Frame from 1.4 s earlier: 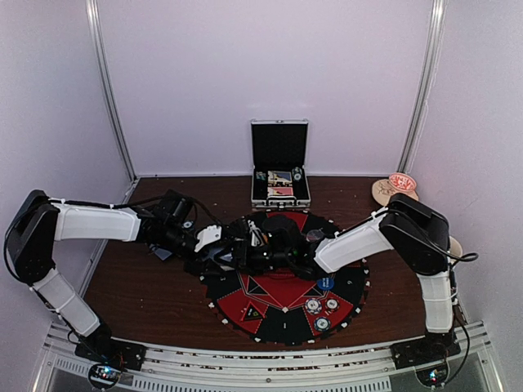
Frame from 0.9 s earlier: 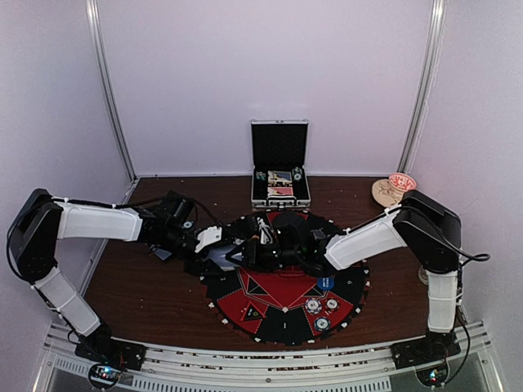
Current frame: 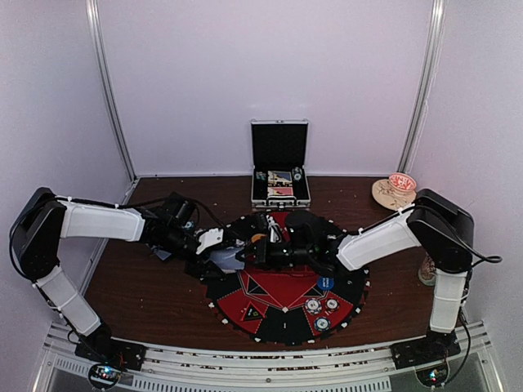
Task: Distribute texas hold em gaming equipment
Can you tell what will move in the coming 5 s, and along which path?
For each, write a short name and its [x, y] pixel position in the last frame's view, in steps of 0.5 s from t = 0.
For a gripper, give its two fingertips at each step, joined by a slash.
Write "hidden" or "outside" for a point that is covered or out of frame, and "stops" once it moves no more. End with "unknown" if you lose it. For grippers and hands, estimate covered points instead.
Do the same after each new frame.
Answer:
blue-backed playing card: [231, 258] [278, 259] [325, 260] [363, 267] [359, 283] [355, 285] stops
robot's right gripper: [237, 257]/[237, 257] [271, 255]/[271, 255] [331, 261]/[331, 261] [372, 269]/[372, 269] [368, 287]/[368, 287] [364, 289]/[364, 289] [357, 281]/[364, 285] [356, 263]/[378, 273] [281, 252]/[305, 256] [222, 262]/[243, 263] [215, 261]/[233, 264]

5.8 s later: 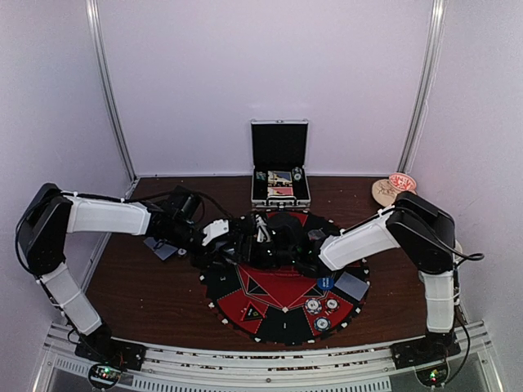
blue-backed playing card: [226, 251] [226, 248] [225, 248] [224, 252] [223, 256] [224, 256] [227, 256] [233, 256] [250, 239] [257, 221] [250, 216]
robot's left gripper: [227, 253]/[229, 266] [223, 250]/[227, 262] [225, 251]/[228, 263] [228, 257]/[228, 270] [229, 261]/[227, 274] stops
robot's right gripper: [221, 250]/[237, 256] [231, 239]/[249, 246] [232, 242]/[250, 249] [229, 251]/[246, 256] [219, 252]/[234, 257] [224, 256]/[231, 257] [231, 254]/[236, 255] [238, 250]/[239, 250] [257, 241]/[257, 241] [255, 214]/[255, 214] [254, 213]/[254, 213]

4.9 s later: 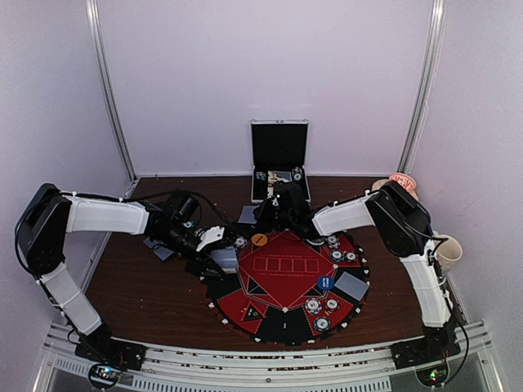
blue-backed playing card: [224, 258] [224, 258] [224, 259] [224, 259] [224, 259] [224, 259] [224, 258] [225, 257] [231, 256] [246, 251] [292, 219]
robot's right gripper: [255, 212]/[255, 212] [252, 216]/[254, 217] [252, 215]/[266, 220] [259, 208]/[280, 214] [232, 252]/[253, 252] [221, 256]/[242, 255] [220, 254]/[234, 254] [229, 254]/[238, 254] [235, 252]/[239, 252] [248, 248]/[248, 248] [296, 216]/[296, 216]

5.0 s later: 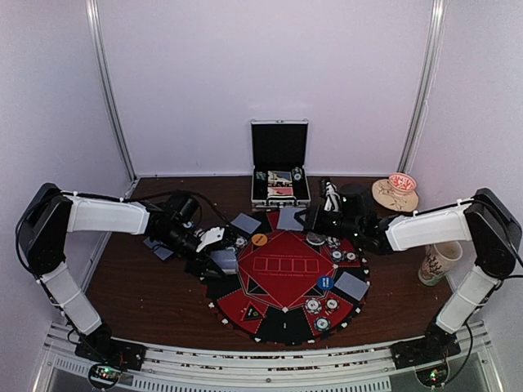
blue-backed playing card: [292, 219] [315, 214] [321, 218] [320, 222] [320, 223] hidden hidden [320, 223] stops
robot's right gripper: [296, 216]/[296, 216] [321, 205]/[321, 205] [325, 217]/[325, 217] [324, 216]/[331, 220] [334, 197]/[350, 205] [313, 205]/[334, 211] [273, 231]/[296, 233] [245, 252]/[267, 253] [225, 255]/[245, 256] [221, 256]/[238, 257] [230, 257]/[240, 256]

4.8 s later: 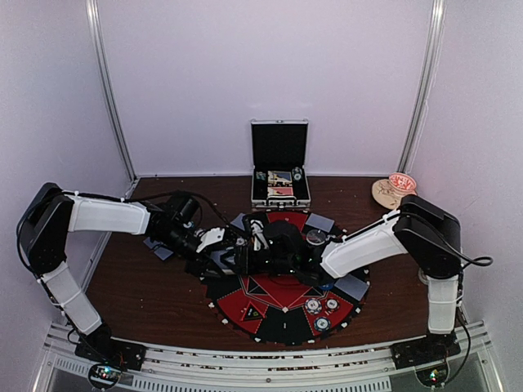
blue-backed playing card: [224, 260] [224, 260] [224, 260] [224, 259] [232, 257] [267, 260] [326, 268] [345, 278] [353, 283] stops
robot's right gripper: [223, 257]/[236, 257] [230, 256]/[244, 256] [218, 258]/[232, 257] [226, 257]/[235, 257] [237, 255]/[241, 255] [258, 255]/[258, 255] [332, 267]/[332, 267] [363, 272]/[363, 272] [357, 281]/[357, 281] stops

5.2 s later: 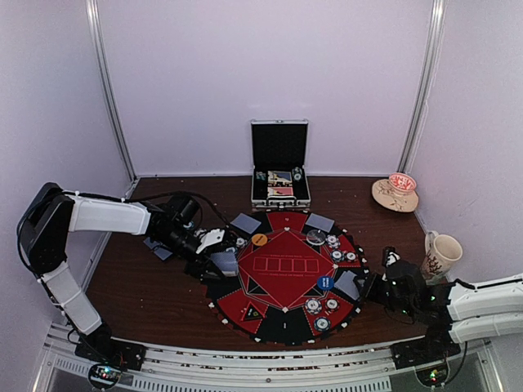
blue-backed playing card: [224, 261] [224, 261] [224, 261] [224, 261] [224, 261] [224, 261] [231, 261] [247, 249] [258, 229] [250, 223] [244, 217]
robot's right gripper: [355, 279]/[362, 282] [353, 269]/[372, 276] [290, 259]/[313, 260] [229, 260]/[248, 261] [217, 262]/[235, 263] [225, 260]/[235, 262] [235, 260]/[240, 261] [250, 252]/[250, 252] [251, 219]/[251, 219] [249, 216]/[249, 216] [248, 215]/[249, 216]

